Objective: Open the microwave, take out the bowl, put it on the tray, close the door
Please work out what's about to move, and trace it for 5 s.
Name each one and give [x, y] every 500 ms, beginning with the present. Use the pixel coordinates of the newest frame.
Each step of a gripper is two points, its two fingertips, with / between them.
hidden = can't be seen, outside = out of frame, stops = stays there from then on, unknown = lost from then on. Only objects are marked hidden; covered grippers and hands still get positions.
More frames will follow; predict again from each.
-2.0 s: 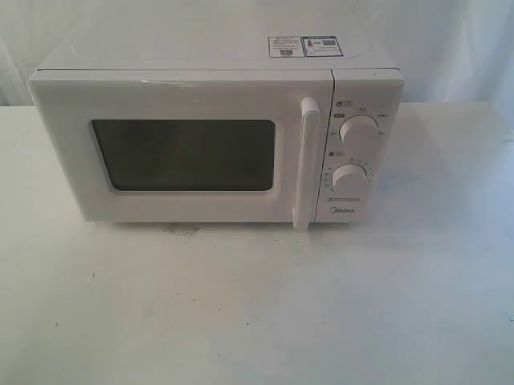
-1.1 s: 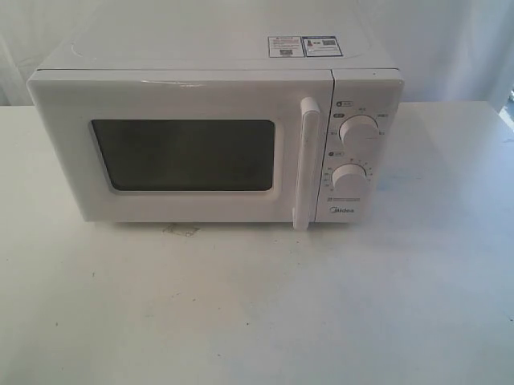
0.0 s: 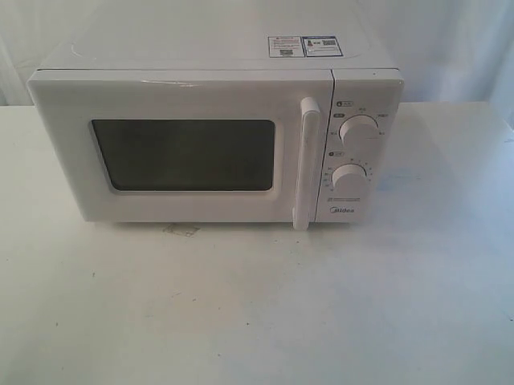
robot's right gripper: outside outside outside outside outside outside [408, 207]/[408, 207] [310, 215]/[310, 215] [444, 136]/[444, 136] [342, 189]/[342, 189] [335, 172]/[341, 162]

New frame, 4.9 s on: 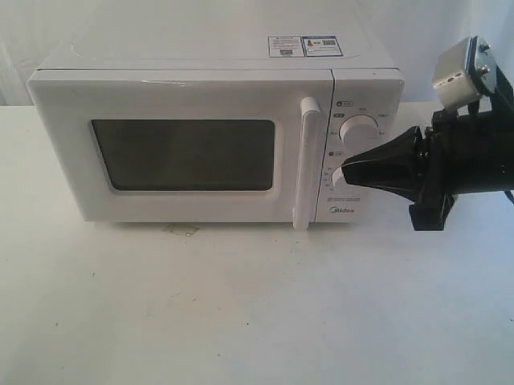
white microwave door: [183, 148] [183, 148] [183, 148] [183, 148] [183, 148] [183, 148] [183, 148] [182, 150] [181, 156] [180, 161] [179, 167]
robot's right gripper: [343, 172]/[344, 172] [322, 150]/[345, 132] [300, 170]/[325, 146] [307, 155]/[333, 135] [287, 161]/[312, 141] [294, 142]/[305, 135] [294, 141]/[305, 134] [282, 164]/[288, 155] [285, 163]/[291, 155] [274, 209]/[291, 180] [336, 197]/[357, 165]

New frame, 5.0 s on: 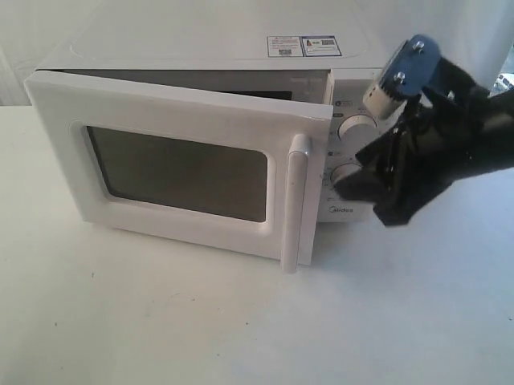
white microwave door: [179, 167] [165, 188] [125, 221] [86, 237] [58, 238] [40, 239] stops
robot's right gripper: [336, 197]/[357, 165] [311, 155]/[311, 155] [290, 174]/[290, 174] [225, 217]/[225, 217] [214, 215]/[214, 215] [193, 171]/[194, 159] [198, 188]/[203, 150] [195, 178]/[199, 141] [199, 171]/[207, 135] [194, 170]/[201, 134] [190, 169]/[197, 134]

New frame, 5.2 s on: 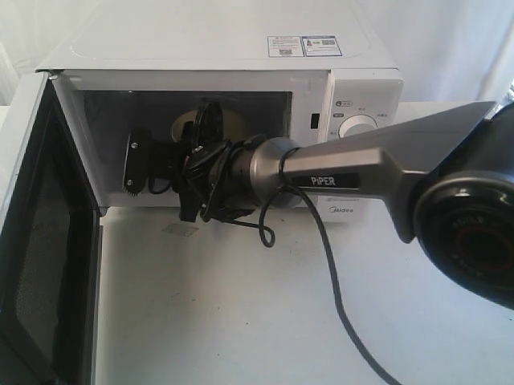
cream bowl: [211, 138] [212, 138] [213, 133] [209, 142] [253, 181] [357, 224] [405, 246] [409, 251] [412, 257] stops
robot's right gripper: [187, 171]/[194, 137] [193, 172]/[199, 139] [197, 161]/[198, 156] [189, 160]/[192, 155] [194, 239]/[198, 233] [348, 270]/[353, 264] [371, 266]/[377, 262] [363, 273]/[368, 269] [352, 273]/[370, 257] [356, 202]/[382, 188] [375, 152]/[375, 152]

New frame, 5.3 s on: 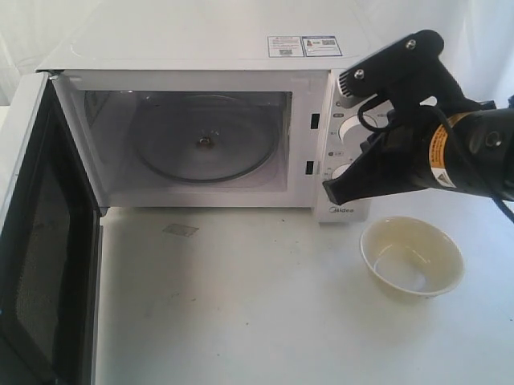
white microwave door: [42, 239] [42, 239] [42, 239] [42, 239] [42, 239] [143, 174] [183, 148] stops
robot's left gripper: outside outside outside outside outside [22, 128]/[22, 126] [16, 74]/[16, 73] [24, 97]/[24, 97] [31, 121]/[31, 121] outside outside
robot's right gripper: [366, 149]/[366, 149] [349, 148]/[350, 148] [357, 126]/[357, 125] [364, 122]/[364, 122] [400, 109]/[400, 109] [466, 44]/[466, 44] [388, 33]/[388, 33] [255, 113]/[255, 113] [253, 113]/[253, 113] [323, 105]/[323, 105] [333, 106]/[333, 106]

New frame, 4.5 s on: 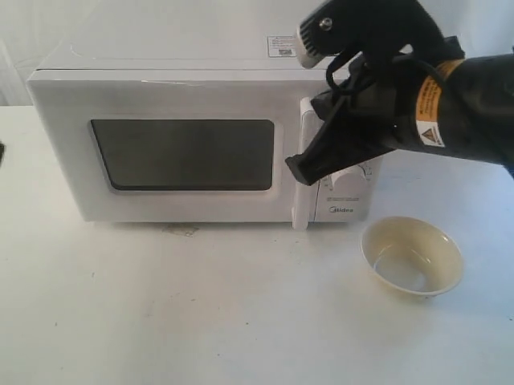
robot's right gripper: [316, 105]/[316, 105] [333, 106]/[333, 106] [335, 104]/[335, 104] [434, 95]/[434, 94] outside outside [501, 317]/[501, 317] outside outside stops

